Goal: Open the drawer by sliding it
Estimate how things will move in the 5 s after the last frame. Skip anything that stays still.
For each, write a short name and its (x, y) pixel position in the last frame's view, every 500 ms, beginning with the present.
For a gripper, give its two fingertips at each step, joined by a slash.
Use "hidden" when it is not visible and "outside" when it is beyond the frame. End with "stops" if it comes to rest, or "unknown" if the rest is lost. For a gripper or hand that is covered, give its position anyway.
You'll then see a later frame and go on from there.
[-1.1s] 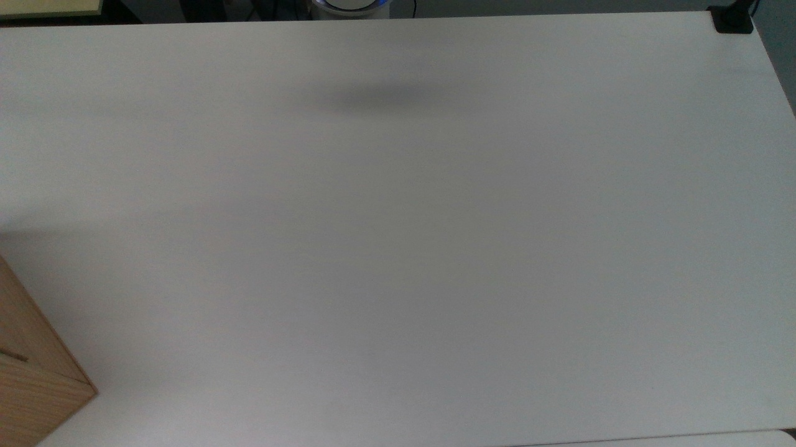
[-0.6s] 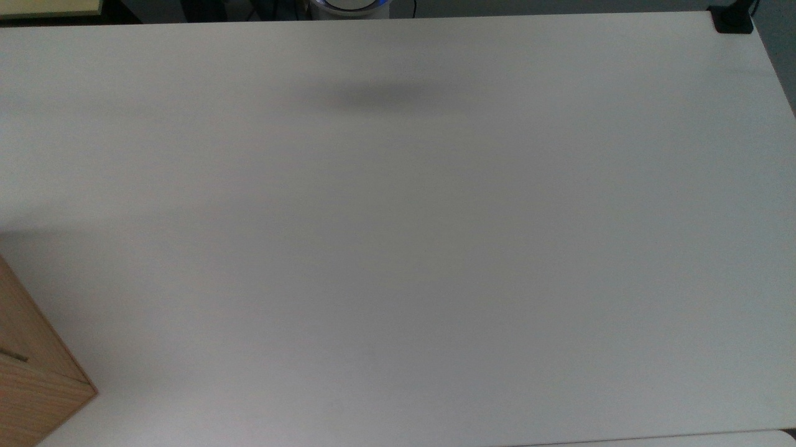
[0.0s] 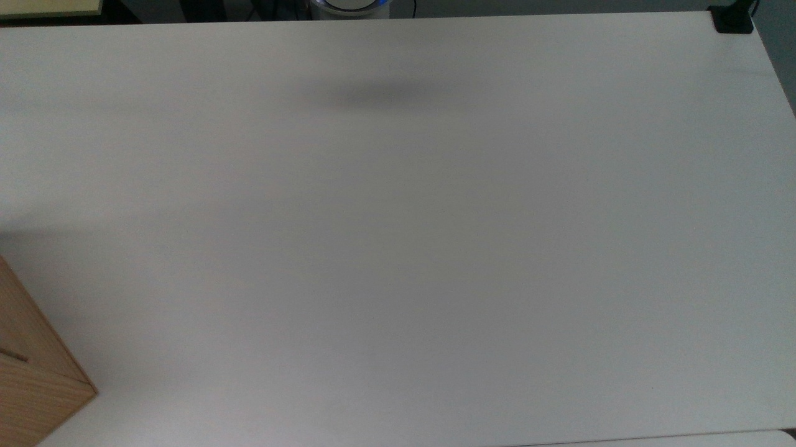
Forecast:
wooden drawer with black handle: (9, 335) (9, 335) (9, 335) (9, 335) (9, 335) (9, 335) (9, 335) (9, 335) (11, 328) (19, 294) (36, 241)
gripper: (226, 1)/(293, 10) (228, 0)/(295, 8) (215, 9)/(285, 12) (111, 43)/(192, 39) outside/(66, 148) outside/(9, 207) outside outside outside outside (27, 151)/(39, 152)

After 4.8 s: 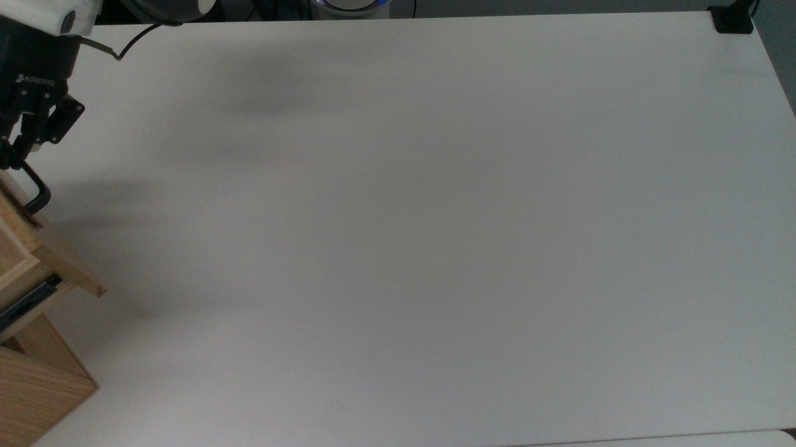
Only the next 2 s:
wooden drawer with black handle: (27, 261) (47, 215) (58, 191) (65, 178) (65, 178)
gripper: outside/(12, 169) (55, 125)/(67, 125) (92, 61)/(112, 60) (137, 28)/(209, 21) outside

